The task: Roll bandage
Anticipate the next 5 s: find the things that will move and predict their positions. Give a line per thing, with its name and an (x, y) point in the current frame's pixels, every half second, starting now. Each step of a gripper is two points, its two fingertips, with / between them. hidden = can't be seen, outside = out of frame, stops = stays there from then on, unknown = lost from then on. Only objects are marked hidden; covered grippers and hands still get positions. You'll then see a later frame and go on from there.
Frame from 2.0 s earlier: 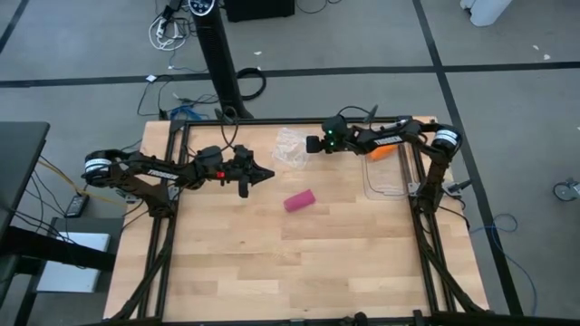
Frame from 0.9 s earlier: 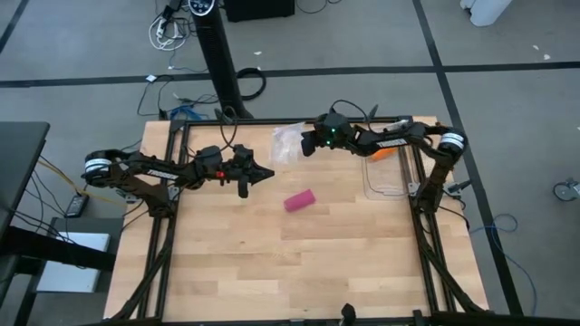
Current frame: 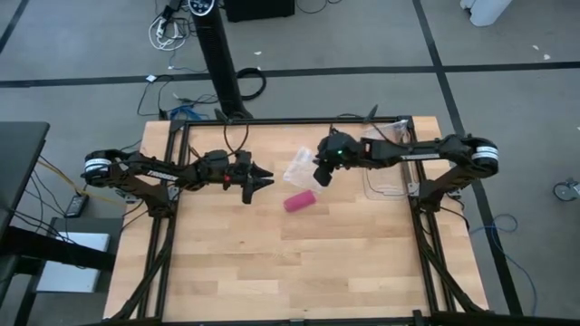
clear zip bag: (304, 169) (305, 169) (307, 165) (306, 146) (309, 142) (306, 148) (306, 149) (305, 151) (312, 151) (305, 162) (296, 168)
robot's left gripper: (273, 175)/(274, 181) (273, 177)/(274, 183) (273, 174)/(274, 181) (264, 151)/(263, 160) (264, 147)/(264, 157) (276, 150)/(275, 160) (276, 147)/(277, 153) (280, 153)/(280, 153) (288, 166)/(288, 166) (279, 164)/(279, 164) (269, 163)/(269, 163)
robot's right gripper: (313, 161)/(315, 157) (313, 159)/(317, 153) (311, 155)/(311, 155) (315, 132)/(315, 131) (331, 135)/(331, 135) (330, 139)/(330, 139) (329, 139)/(329, 139) (324, 143)/(324, 142) (327, 150)/(332, 140) (331, 147)/(338, 137) (318, 170)/(323, 159)

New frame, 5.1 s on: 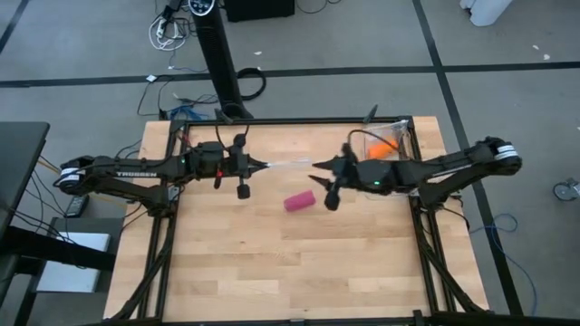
clear zip bag: (295, 169) (297, 178) (299, 181) (299, 181) (297, 181) stops
robot's left gripper: (269, 165)/(269, 166) (274, 175)/(274, 175) (277, 177)/(277, 177) (277, 176)/(277, 176) (274, 175)/(274, 175) (273, 171)/(273, 171) (273, 171)/(273, 171) (272, 171)/(272, 171) (271, 176)/(271, 176) stops
robot's right gripper: (310, 176)/(313, 166) (277, 178)/(279, 168) (276, 180)/(278, 172) (278, 177)/(278, 176) (287, 178)/(288, 177) (302, 175)/(302, 174) (310, 177)/(311, 176) (319, 185)/(319, 180) (304, 193)/(305, 182) (291, 179)/(291, 179) (289, 179)/(289, 179)

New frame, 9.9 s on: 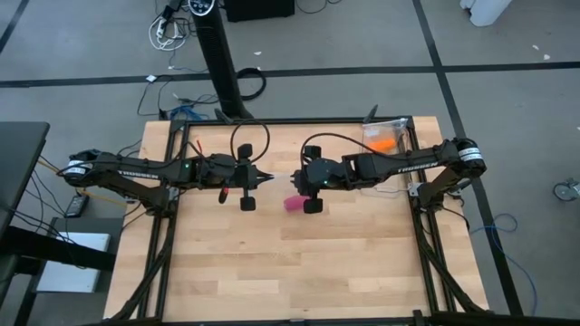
clear zip bag: (294, 182) (294, 182) (294, 182) (295, 183) (302, 191) (301, 191) (300, 192) (299, 192) (298, 190) (298, 186) (297, 185)
robot's left gripper: (273, 177)/(273, 177) (274, 177)/(274, 177) (277, 174)/(277, 174) (281, 174)/(281, 174) (290, 178)/(290, 178) (291, 179)/(291, 179) (290, 181)/(290, 181) (290, 184)/(290, 184) (285, 183)/(285, 183) (283, 182)/(283, 182) (278, 178)/(278, 178)
robot's right gripper: (291, 180)/(291, 177) (291, 181)/(291, 175) (289, 179)/(289, 179) (293, 183)/(292, 179) (299, 181)/(299, 181) (297, 185)/(297, 181) (296, 196)/(295, 188) (291, 187)/(291, 186) (281, 189)/(281, 182) (284, 185)/(285, 176) (304, 187)/(306, 175)

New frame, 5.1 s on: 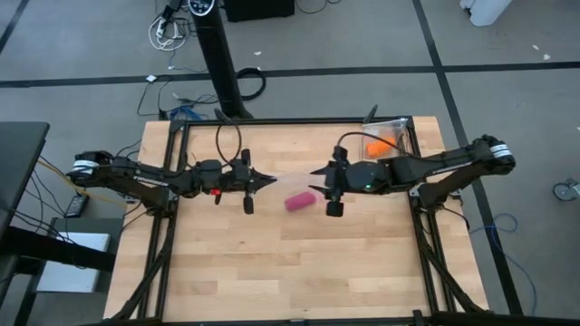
robot's left gripper: (277, 179)/(277, 179) (270, 178)/(270, 178) (270, 178)/(270, 178) (272, 179)/(272, 179) (278, 183)/(278, 183) (278, 185)/(278, 185) (277, 193)/(277, 194) (277, 187)/(277, 187) (282, 184)/(282, 184) stops
robot's right gripper: (309, 186)/(310, 174) (320, 177)/(322, 166) (314, 172)/(314, 172) (301, 179)/(301, 179) (284, 183)/(284, 183) (301, 181)/(302, 176) (313, 184)/(314, 174) (311, 183)/(311, 183) (296, 183)/(296, 183) (286, 183)/(286, 183) (291, 185)/(291, 183)

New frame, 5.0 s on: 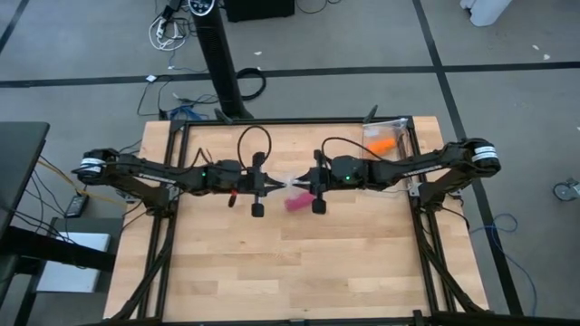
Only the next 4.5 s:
clear zip bag: (294, 189) (297, 172) (292, 167) (288, 162) (288, 162) (284, 158) (281, 155) (282, 154) (287, 159) (295, 166)
pink bandage roll: (300, 201) (300, 201) (300, 201) (300, 201) (299, 200) (297, 185) (295, 159) (295, 152) (295, 159) (296, 166)
robot's left gripper: (286, 185)/(286, 186) (279, 174)/(279, 174) (272, 166)/(272, 166) (271, 167)/(271, 167) (271, 167)/(271, 167) (267, 161)/(268, 161) (264, 158)/(265, 159) (267, 157)/(267, 157) (273, 162)/(273, 162) (287, 171)/(287, 171)
robot's right gripper: (291, 185)/(291, 183) (311, 177)/(313, 166) (312, 212)/(311, 194) (308, 206)/(306, 188) (307, 204)/(305, 193) (307, 197)/(307, 193) (302, 157)/(303, 153) (303, 156)/(304, 152) (300, 160)/(301, 156) (305, 168)/(304, 164)

